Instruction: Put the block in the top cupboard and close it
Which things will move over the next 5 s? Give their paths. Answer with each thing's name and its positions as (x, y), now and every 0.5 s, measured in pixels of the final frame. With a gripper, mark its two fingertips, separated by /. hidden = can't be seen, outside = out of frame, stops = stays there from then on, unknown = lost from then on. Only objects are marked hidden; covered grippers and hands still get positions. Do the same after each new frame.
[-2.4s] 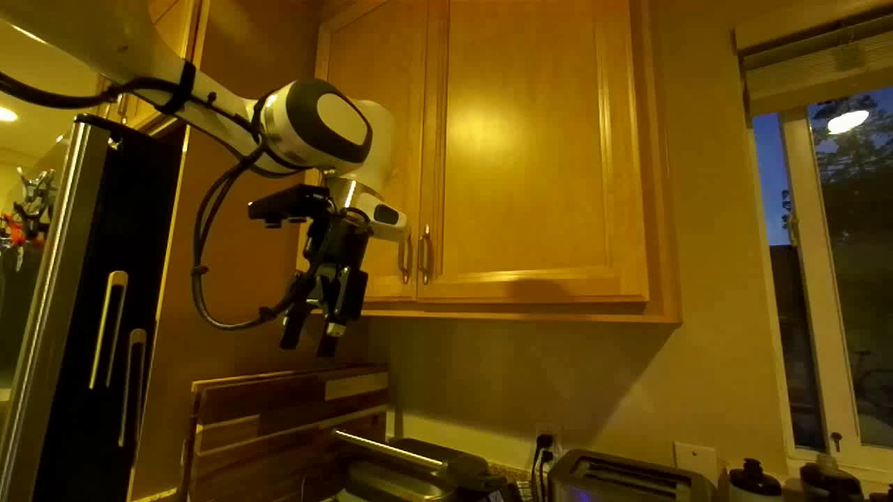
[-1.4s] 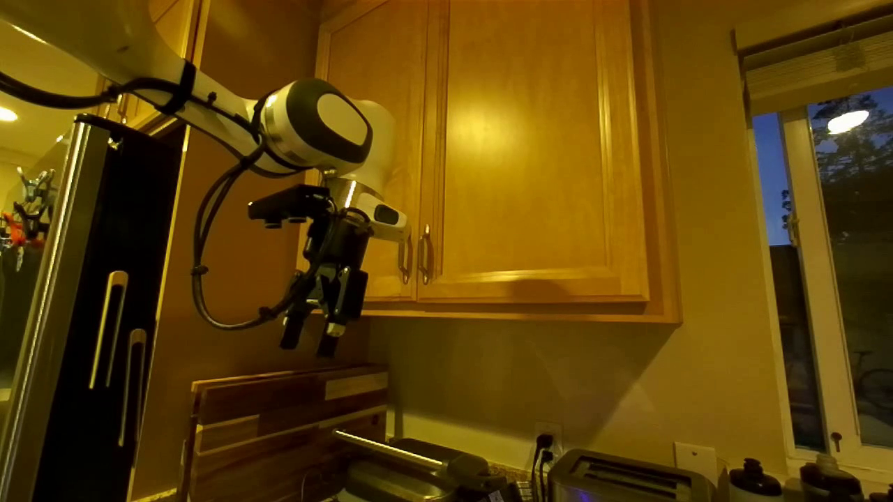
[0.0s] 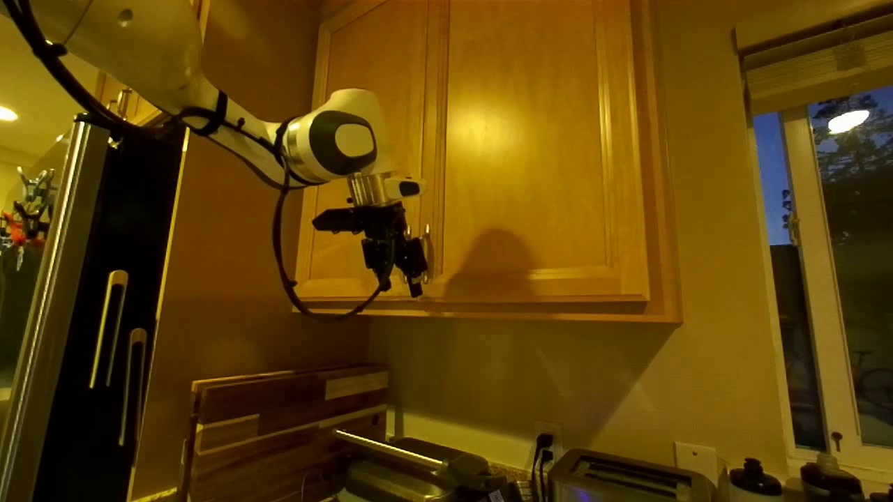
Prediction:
wooden cupboard door: (534, 145) (534, 145) (534, 145) (534, 145) (534, 145) (532, 145) (524, 144) (513, 142) (507, 142) (512, 142) (516, 143)
gripper: (416, 296)/(387, 290) (421, 296)/(392, 290) (439, 266)/(409, 263) (440, 259)/(419, 257) (427, 262)/(420, 261) (423, 260)/(416, 260) (404, 253)/(397, 253) (391, 239)/(381, 239) (399, 235)/(372, 242) (373, 278)/(336, 283) (359, 263)/(330, 266)

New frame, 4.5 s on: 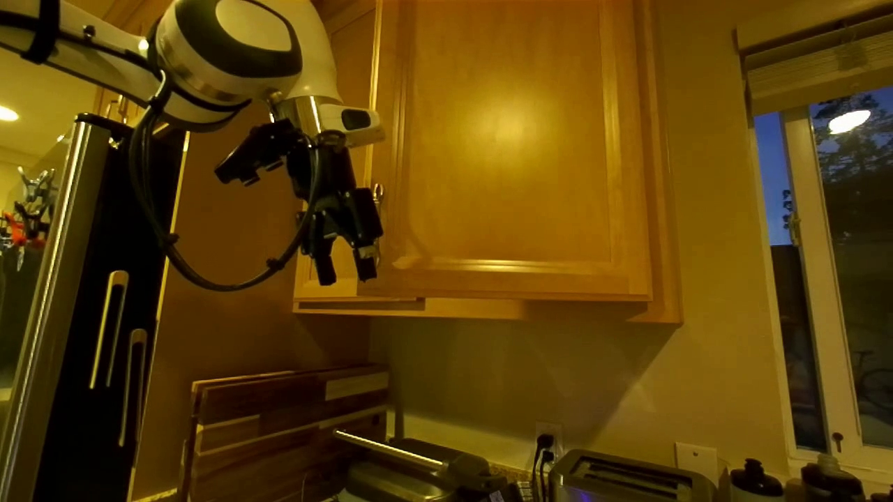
wooden cupboard door: (512, 142) (516, 143) (521, 145) (523, 145) (520, 144) (515, 143) (509, 142) (568, 135) (652, 127) (689, 133) (683, 131)
gripper: (371, 278)/(333, 284) (360, 262)/(333, 264) (404, 256)/(386, 258) (424, 233)/(414, 242) (418, 225)/(412, 240) (402, 210)/(403, 231) (388, 184)/(395, 216) (429, 93)/(461, 164) (465, 106)/(490, 185) (433, 196)/(434, 230) (432, 258)/(416, 266)

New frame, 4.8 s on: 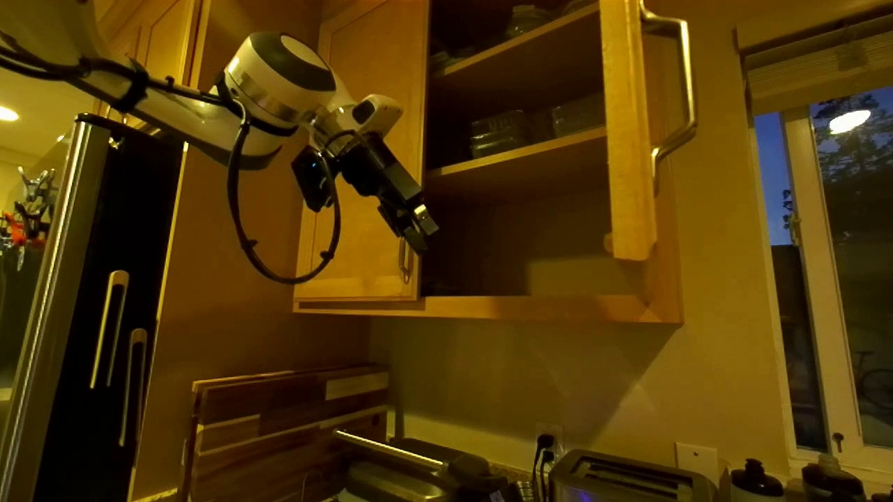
wooden cupboard door: (635, 125) (756, 139) stops
gripper: (435, 234)/(424, 250) (424, 286)/(402, 286) (413, 305)/(378, 302) (412, 306)/(378, 303) (391, 313)/(347, 312) (337, 315)/(284, 316) (293, 317)/(234, 321) (287, 319)/(228, 322) (209, 313)/(149, 309) (174, 305)/(115, 300) (167, 299)/(109, 295)

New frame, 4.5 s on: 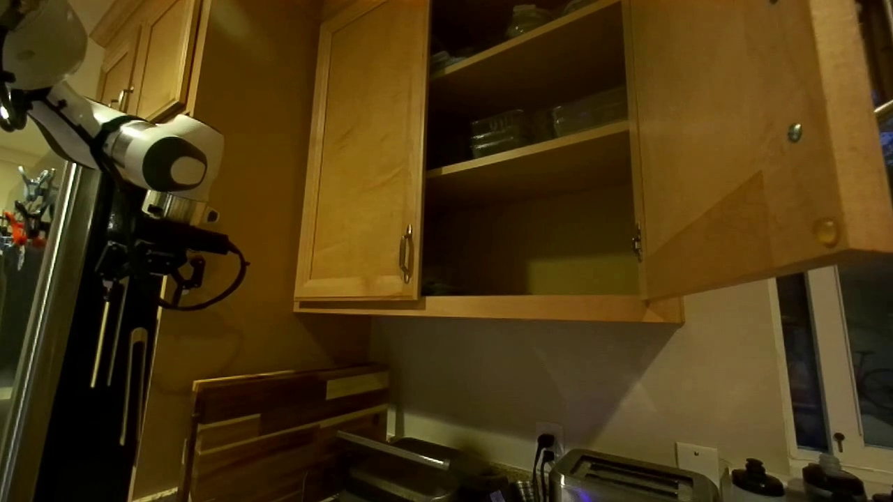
gripper: (173, 304)/(114, 300) (167, 299)/(109, 295) (152, 299)/(94, 295) (136, 288)/(79, 284) (137, 276)/(82, 272) (143, 281)/(89, 275) (137, 292)/(81, 288) (151, 281)/(96, 282) stops

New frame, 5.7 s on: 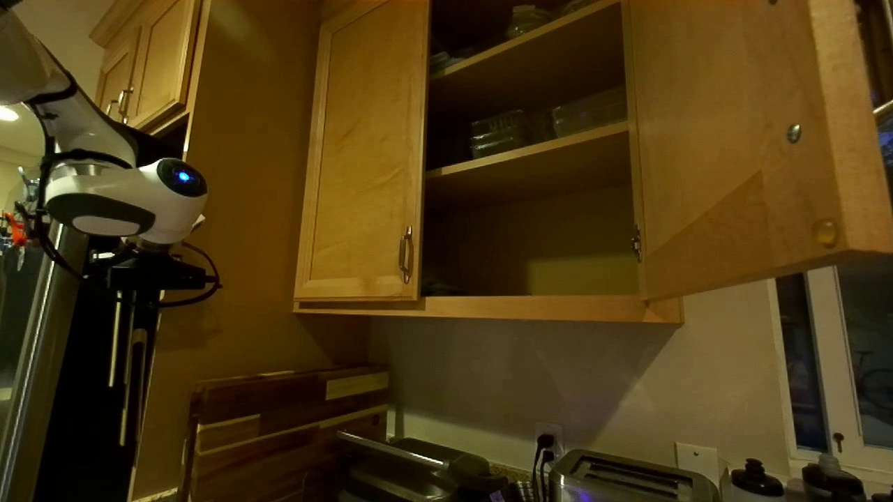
wooden tongs: (123, 328) (123, 329) (124, 329) (149, 328) (176, 344) (182, 357) (179, 358) (185, 358) (251, 333) (337, 297) (382, 279)
gripper: (139, 281)/(115, 281) (139, 283)/(122, 282) (137, 280)/(119, 279) (157, 271)/(139, 271) (186, 294)/(168, 295) (196, 326)/(176, 328) (182, 324)/(161, 324) (182, 325)/(161, 324) (222, 313)/(204, 314) (295, 281)/(282, 283) (340, 269)/(331, 271)

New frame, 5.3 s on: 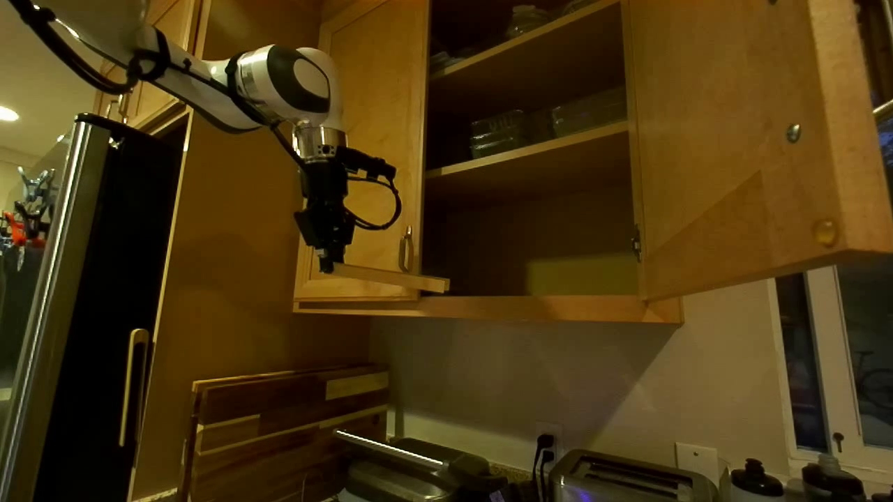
wooden tongs: (391, 278) (401, 276) (436, 264) (477, 260) (503, 267) (514, 274) (523, 280) (518, 293) stops
gripper: (339, 270)/(329, 272) (341, 271)/(332, 273) (379, 261)/(372, 262) (421, 260)/(418, 262) (451, 269)/(451, 272) (466, 278)/(467, 281) (472, 283)/(473, 287) (472, 283)/(473, 289) (472, 283)/(473, 290) (462, 275)/(460, 283) (442, 272)/(434, 275)

